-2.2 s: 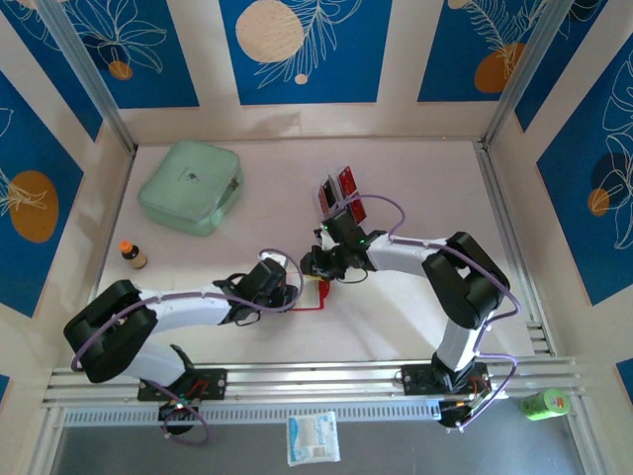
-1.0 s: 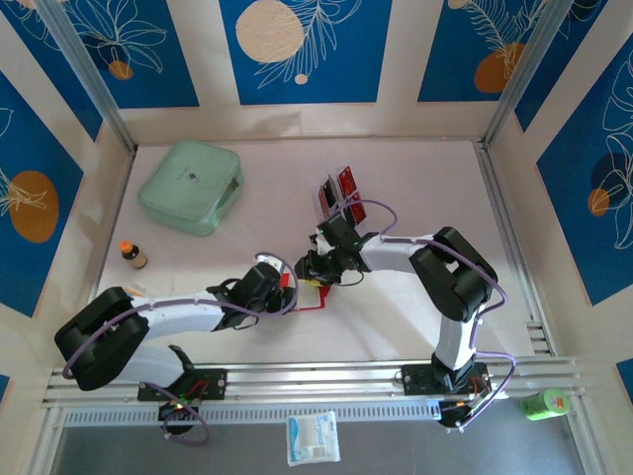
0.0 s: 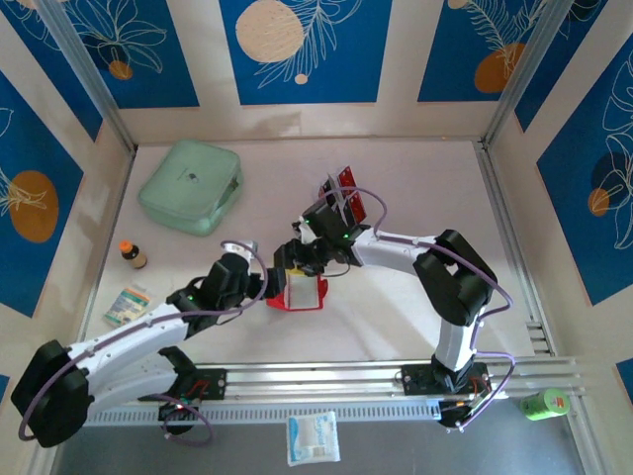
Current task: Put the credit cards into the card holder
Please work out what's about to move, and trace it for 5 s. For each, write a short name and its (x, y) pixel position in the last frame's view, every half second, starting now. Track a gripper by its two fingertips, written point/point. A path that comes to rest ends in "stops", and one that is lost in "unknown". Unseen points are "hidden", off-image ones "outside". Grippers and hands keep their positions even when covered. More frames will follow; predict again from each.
robot's left gripper: (247, 270)/(279, 272) (235, 278)/(267, 278) (238, 286)/(270, 286) (239, 291)/(272, 293) (240, 288)/(273, 290) stops
robot's right gripper: (275, 267)/(289, 271) (267, 274)/(281, 279) (269, 277)/(283, 282) (280, 266)/(294, 271) (305, 275)/(322, 276) (321, 289)/(333, 290) (324, 293)/(340, 294) (326, 293)/(339, 294) (338, 283)/(339, 283) (337, 225)/(345, 227) (340, 202)/(348, 202)

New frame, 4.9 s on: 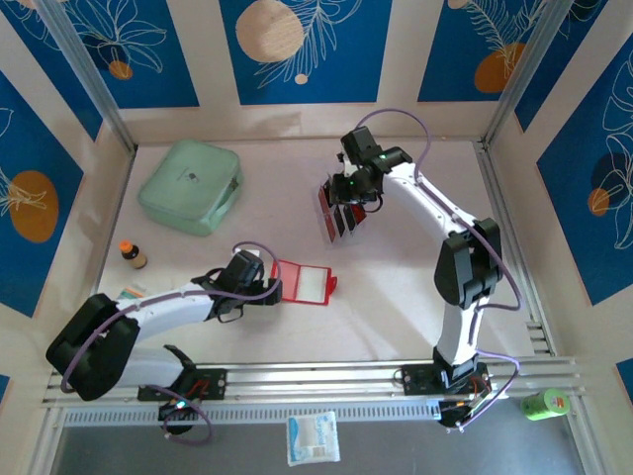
black credit card: (339, 219) (339, 219) (339, 219) (328, 231) (313, 246) (299, 261) (297, 267) (296, 273) (298, 279) (305, 286) (305, 282)
robot's right gripper: (337, 200)/(345, 199) (345, 208)/(352, 206) (348, 212)/(355, 210) (349, 212)/(350, 212) (341, 201)/(341, 201) (302, 255)/(303, 255) (294, 264)/(294, 264) (297, 270)/(297, 270) (310, 266)/(310, 266) (311, 281)/(311, 281) (312, 279)/(312, 279)

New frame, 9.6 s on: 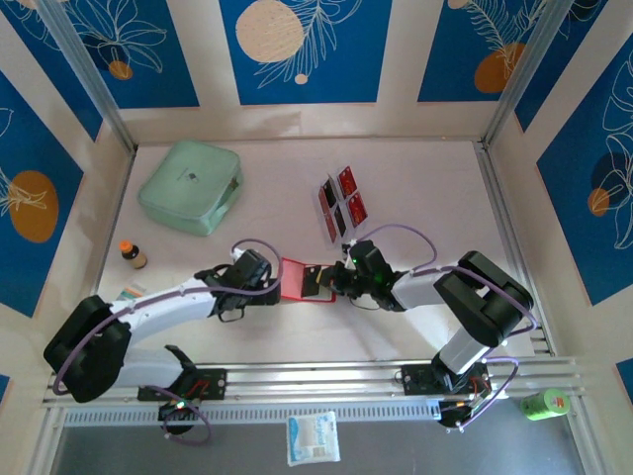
robot's left gripper: (237, 290)/(272, 290) (257, 264)/(290, 270) (246, 277)/(280, 284) stops
robot's right gripper: (320, 279)/(320, 279) (319, 280)/(319, 281) (321, 272)/(321, 272) (320, 273)/(320, 273) (318, 271)/(318, 271) (316, 272)/(317, 272) (314, 273)/(315, 273) (315, 277)/(315, 277) (314, 281)/(315, 281) (313, 283)/(313, 283) (306, 282)/(308, 283)

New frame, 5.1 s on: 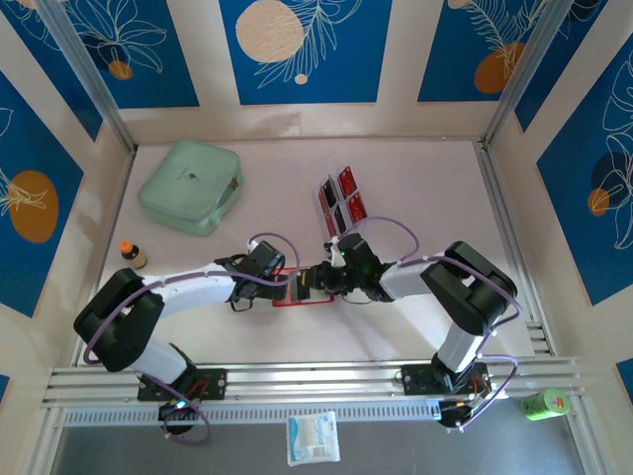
black credit card: (301, 285) (301, 285) (298, 286) (296, 286) (293, 286) (290, 286) (287, 286) stops
robot's left gripper: (244, 280)/(277, 286) (243, 280)/(277, 285) (243, 280)/(277, 284) (238, 279)/(272, 280) (235, 285)/(269, 286) (235, 285)/(269, 286) (233, 284)/(267, 283) (232, 286)/(266, 285) (232, 286)/(266, 285) (233, 285)/(267, 283) (240, 267)/(275, 265)
robot's right gripper: (304, 281)/(310, 283) (306, 273)/(307, 273) (301, 286)/(301, 286) (296, 286)/(297, 286) (303, 283)/(304, 283) (294, 285)/(294, 285) (294, 280)/(294, 280) (296, 278)/(297, 278) (293, 284)/(293, 284) (293, 274)/(294, 274) (296, 238)/(312, 245)

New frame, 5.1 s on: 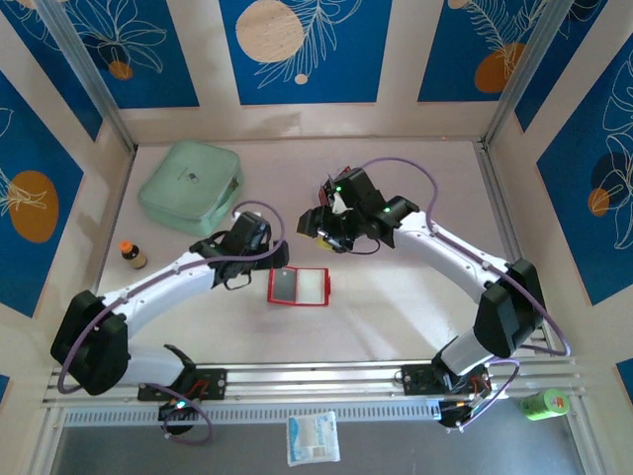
robot's left gripper: (244, 255)/(279, 252) (283, 226)/(315, 223) (300, 214)/(332, 210) (300, 221)/(332, 222) (289, 230)/(321, 232) (265, 257)/(298, 256) (268, 273)/(301, 272) (268, 281)/(301, 281) stops
robot's right gripper: (301, 232)/(318, 241) (329, 192)/(351, 210) (343, 182)/(363, 204) (335, 179)/(350, 201) (346, 203)/(364, 217) (327, 262)/(329, 263) (317, 277)/(318, 277) (321, 277)/(321, 277) (319, 277)/(319, 277) (314, 277)/(315, 277) (312, 276)/(313, 276)

